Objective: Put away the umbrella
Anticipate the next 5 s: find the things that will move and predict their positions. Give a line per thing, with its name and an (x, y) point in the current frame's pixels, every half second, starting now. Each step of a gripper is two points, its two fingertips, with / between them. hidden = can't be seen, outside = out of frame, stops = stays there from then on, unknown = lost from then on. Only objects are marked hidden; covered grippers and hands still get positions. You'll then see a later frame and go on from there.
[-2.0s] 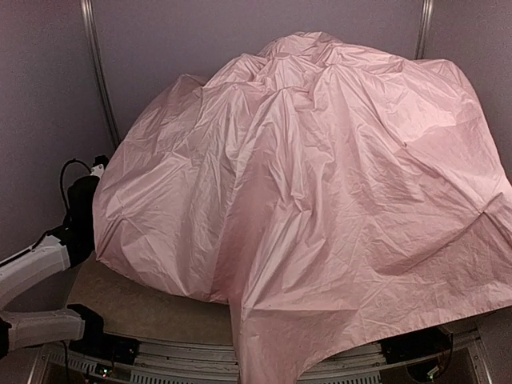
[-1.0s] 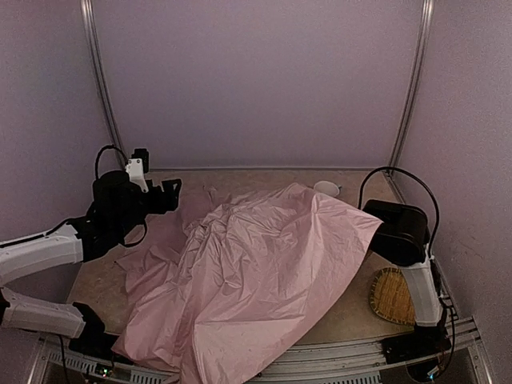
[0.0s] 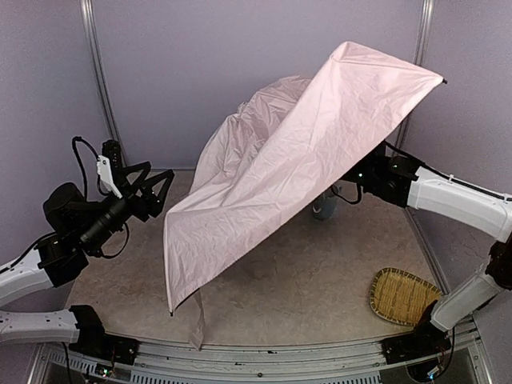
pink folding umbrella: (284, 160) (316, 116) (316, 104) (321, 104) (359, 158) (340, 210) (290, 234) (259, 261) (250, 276) stops
robot's left gripper: (150, 164)/(172, 173) (177, 207)/(190, 224) (208, 246)/(220, 281) (217, 251)/(218, 253) (201, 235)/(202, 235) (238, 219)/(238, 220) (250, 219)/(250, 219) (229, 204)/(243, 222) (171, 175)/(201, 187) (219, 222)/(231, 264) (246, 247)/(248, 252)
robot's right gripper: (273, 154)/(277, 150) (302, 113)/(306, 110) (306, 104)/(311, 101) (305, 105)/(309, 101) (323, 123)/(326, 117) (293, 200)/(292, 191) (280, 256)/(280, 248) (260, 292)/(260, 286) (264, 297)/(264, 292) (261, 298)/(261, 294) (260, 299)/(260, 296)

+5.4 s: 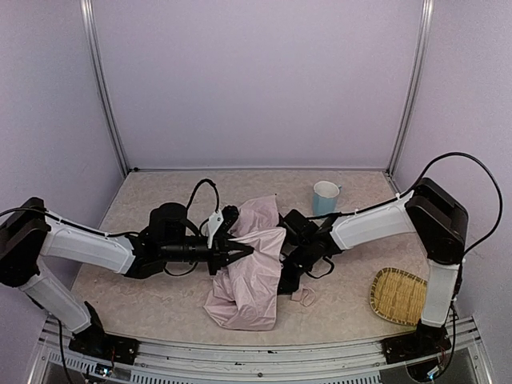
pink folding umbrella: (252, 270) (242, 263) (240, 262) (238, 262) (241, 262) (257, 268) (255, 279) (254, 278) (268, 290) stops
robot's left gripper: (250, 248)/(250, 249) (228, 259)/(228, 262) (222, 244)/(232, 259) (205, 215)/(219, 241) (185, 265)/(200, 268) (226, 265)/(240, 268) (218, 277)/(234, 283) (207, 269)/(225, 277) (215, 265)/(233, 281) (250, 281)/(263, 321) (272, 278)/(272, 279)
robot's right gripper: (264, 296)/(265, 292) (265, 307)/(270, 281) (282, 298)/(291, 276) (286, 291)/(301, 286) (278, 304)/(290, 301) (265, 298)/(274, 296) (276, 289)/(292, 276) (260, 257)/(274, 240) (248, 259)/(259, 250) (245, 263)/(255, 256) (246, 267)/(256, 260)

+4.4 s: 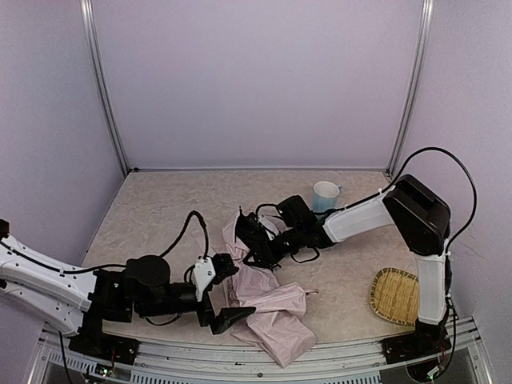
pink folding umbrella: (266, 292) (266, 289) (269, 287) (255, 281) (242, 277) (240, 273) (242, 260) (243, 258) (245, 258) (254, 264) (257, 266)
robot's left gripper: (238, 271)/(254, 309) (271, 283)/(274, 287) (260, 258)/(261, 259) (235, 271)/(236, 272) (230, 267)/(230, 268) (230, 266)/(231, 268) (246, 277)/(247, 279) (244, 257)/(254, 270) (216, 213)/(236, 227) (236, 250)/(250, 258) (239, 252)/(252, 261)
robot's right gripper: (245, 263)/(255, 256) (246, 266)/(256, 259) (249, 271)/(258, 265) (268, 260)/(282, 250) (267, 330)/(267, 289) (255, 312)/(255, 311) (249, 263)/(249, 263) (252, 256)/(252, 256) (258, 274)/(258, 273) (244, 255)/(244, 255) (258, 256)/(258, 255)

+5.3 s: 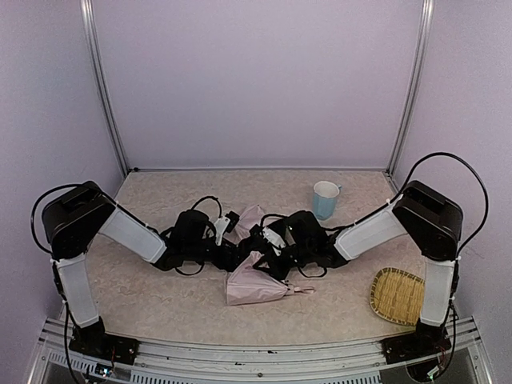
pink folding umbrella: (258, 264) (257, 265) (257, 269) (258, 272) (259, 276) (272, 284) (282, 290) (274, 289) stops
robot's left gripper: (234, 247)/(249, 257) (215, 191)/(234, 204) (222, 256)/(235, 289) (203, 242)/(221, 262) (220, 251)/(225, 259) (256, 255)/(256, 255) (288, 268)/(289, 269) (267, 260)/(267, 260) (267, 259)/(267, 260) (266, 258)/(271, 265) (237, 248)/(251, 270)
robot's right gripper: (255, 268)/(255, 268) (256, 273)/(256, 272) (255, 273)/(255, 273) (247, 290)/(247, 289) (264, 317)/(262, 279) (287, 303)/(295, 288) (268, 285)/(272, 280) (280, 278)/(289, 266) (263, 252)/(271, 241) (266, 242)/(266, 242) (287, 233)/(287, 233)

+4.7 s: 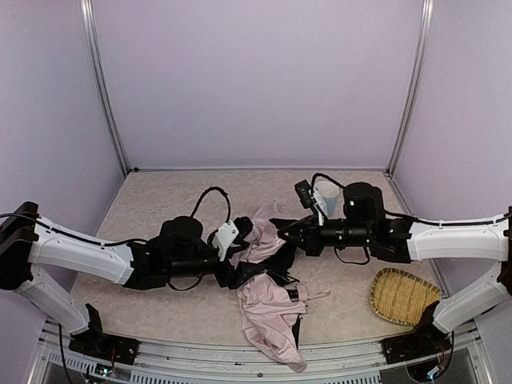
pink folding umbrella: (272, 286) (272, 286) (280, 290) (279, 290) (277, 290) (272, 294) (270, 296) (268, 295) (263, 287) (260, 280) (256, 276)
robot's left gripper: (250, 246)/(263, 268) (230, 250)/(243, 267) (249, 264)/(259, 281) (251, 249)/(258, 264) (256, 254)/(260, 264) (265, 258)/(267, 264) (270, 259)/(273, 267) (283, 283)/(286, 324) (295, 324)/(293, 354) (280, 283)/(280, 284) (240, 257)/(240, 258)
robot's right gripper: (280, 233)/(280, 233) (293, 233)/(293, 233) (294, 263)/(294, 263) (285, 263)/(286, 263) (283, 264)/(284, 264) (271, 269)/(271, 268) (268, 269)/(269, 269) (267, 266)/(268, 266) (268, 266)/(268, 266) (268, 279)/(268, 279) (268, 289)/(268, 289)

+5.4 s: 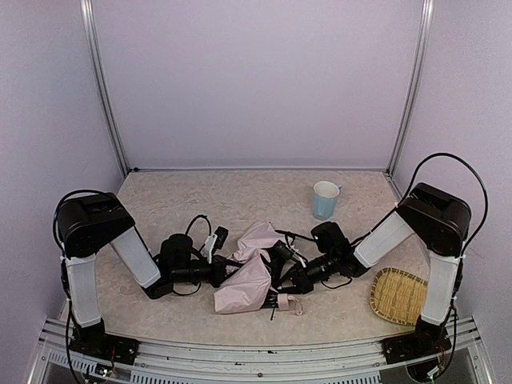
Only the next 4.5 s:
pink folding umbrella: (256, 275) (260, 275) (266, 276) (271, 277) (272, 274) (277, 270) (277, 270) (277, 270) (277, 269) (273, 278)
robot's left gripper: (243, 267)/(243, 267) (248, 271)/(249, 272) (254, 274)/(254, 274) (263, 276)/(263, 276) (279, 262)/(279, 262) (275, 268)/(275, 269) (274, 268)/(275, 268) (274, 268)/(275, 268) (267, 259)/(272, 264) (213, 189)/(230, 196)
robot's right gripper: (275, 290)/(275, 289) (293, 273)/(300, 266) (296, 300)/(304, 281) (299, 313)/(303, 300) (297, 313)/(299, 305) (299, 308)/(305, 287) (281, 297)/(289, 260) (267, 312)/(268, 282) (262, 302)/(263, 290) (261, 309)/(263, 299)

